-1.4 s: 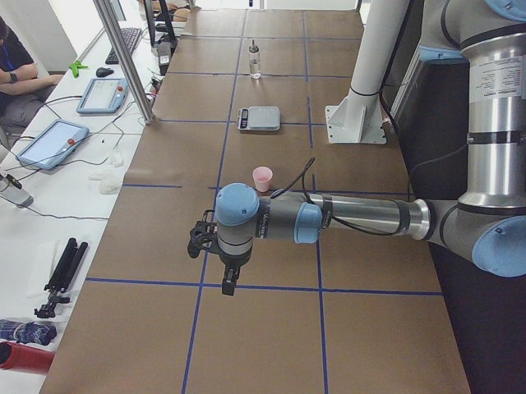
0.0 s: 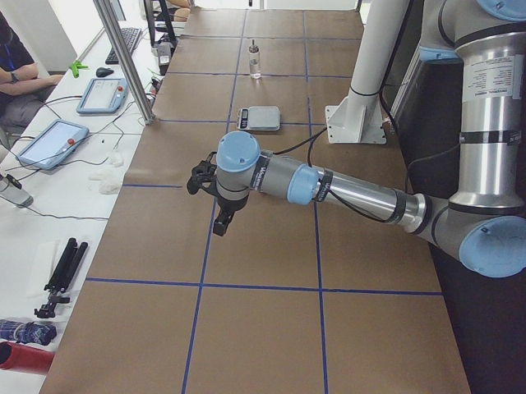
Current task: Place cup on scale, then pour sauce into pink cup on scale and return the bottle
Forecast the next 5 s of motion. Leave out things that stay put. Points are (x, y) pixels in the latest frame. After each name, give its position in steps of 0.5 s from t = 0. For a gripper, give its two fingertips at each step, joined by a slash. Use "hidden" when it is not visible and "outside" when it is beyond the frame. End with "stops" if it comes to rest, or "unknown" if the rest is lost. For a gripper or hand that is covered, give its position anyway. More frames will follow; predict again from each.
pink cup: hidden hidden hidden (262, 179) (262, 179) (262, 179) (262, 179) (263, 172) (264, 163) (264, 146) (263, 127)
robot's left gripper: (223, 230)/(236, 204) (236, 201)/(244, 175) (239, 194)/(242, 170) (252, 189)/(250, 168) (264, 189)/(260, 170) (265, 193)/(261, 174) (263, 192)/(260, 175) (263, 189)/(262, 181) (267, 175)/(266, 174) (263, 128)/(263, 128) (264, 104)/(264, 104)

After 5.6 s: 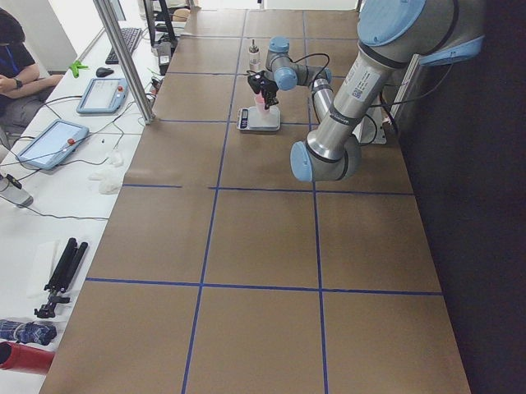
robot's left gripper: (267, 109)/(267, 109) (267, 111)/(266, 111) (268, 114)/(264, 109) (265, 109)/(258, 94) (257, 98)/(252, 82) (258, 105)/(255, 88) (260, 119)/(259, 102) (257, 139)/(261, 122) (250, 148)/(256, 132) stops
robot's right gripper: (261, 5)/(263, 1) (268, 7)/(271, 4) (275, 13)/(278, 9) (281, 25)/(284, 20) (284, 43)/(286, 35) (279, 55)/(279, 47) (274, 56)/(274, 47) (271, 60)/(271, 51) (270, 65)/(269, 57) (266, 66)/(265, 56) (261, 69)/(260, 59)

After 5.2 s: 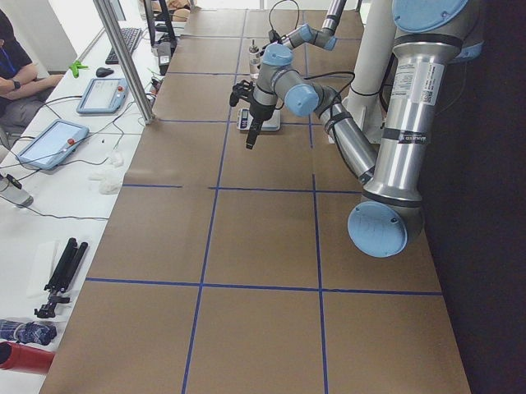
clear glass sauce bottle: (255, 62) (252, 59) (250, 57) (248, 53) (245, 45) (246, 41) (250, 46) (254, 52) (258, 57) (260, 63) (258, 68)
robot's left gripper: (249, 148)/(256, 132) (249, 148)/(255, 132) (249, 148)/(255, 131) (249, 146)/(255, 130) (250, 146)/(256, 130) (248, 149)/(255, 133) (222, 178)/(238, 163) (193, 254)/(216, 235) (191, 290)/(214, 268) (194, 299)/(216, 276) (194, 306)/(216, 282)
robot's right gripper: (259, 69)/(258, 59) (255, 69)/(254, 58) (249, 70)/(249, 62) (243, 60)/(242, 53) (243, 50)/(242, 41) (241, 50)/(240, 40) (244, 53)/(241, 41) (248, 60)/(245, 46) (254, 68)/(252, 54) (255, 72)/(253, 59) (253, 75)/(250, 63)

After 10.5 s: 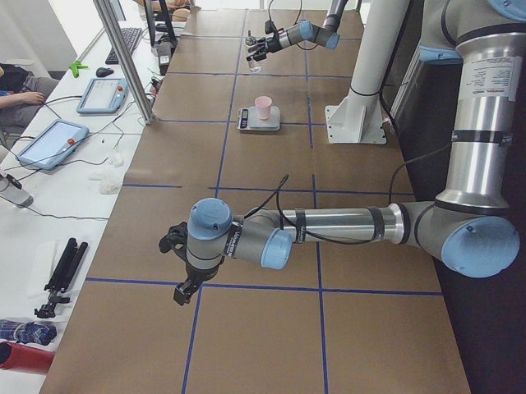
robot's right gripper: (248, 61)/(248, 54) (246, 63)/(247, 56) (246, 65)/(248, 59) (246, 62)/(248, 56) (247, 63)/(248, 57) (248, 65)/(250, 58) (249, 66)/(250, 59) (250, 66)/(252, 57) (253, 67)/(254, 57) (264, 64)/(264, 54) (272, 56)/(271, 46)

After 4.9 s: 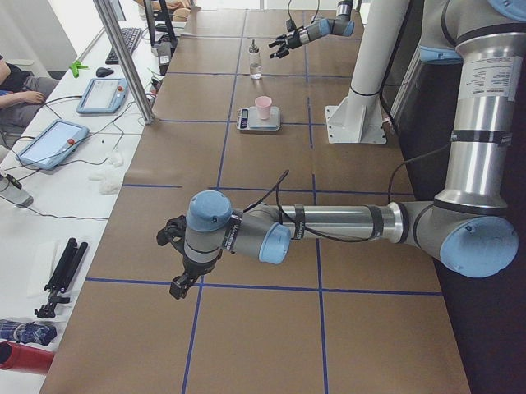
robot's left gripper: (183, 294)/(207, 271) (185, 295)/(209, 272) (193, 299)/(216, 276) (206, 299)/(223, 272) (212, 287)/(227, 258) (226, 292)/(237, 262) (236, 302)/(246, 271) (239, 308)/(248, 277) stops
robot's right gripper: (271, 58)/(270, 48) (274, 48)/(273, 38) (269, 41)/(268, 30) (266, 28)/(264, 18) (265, 14)/(261, 6) (267, 5)/outside (266, 7)/outside (265, 5)/outside stops

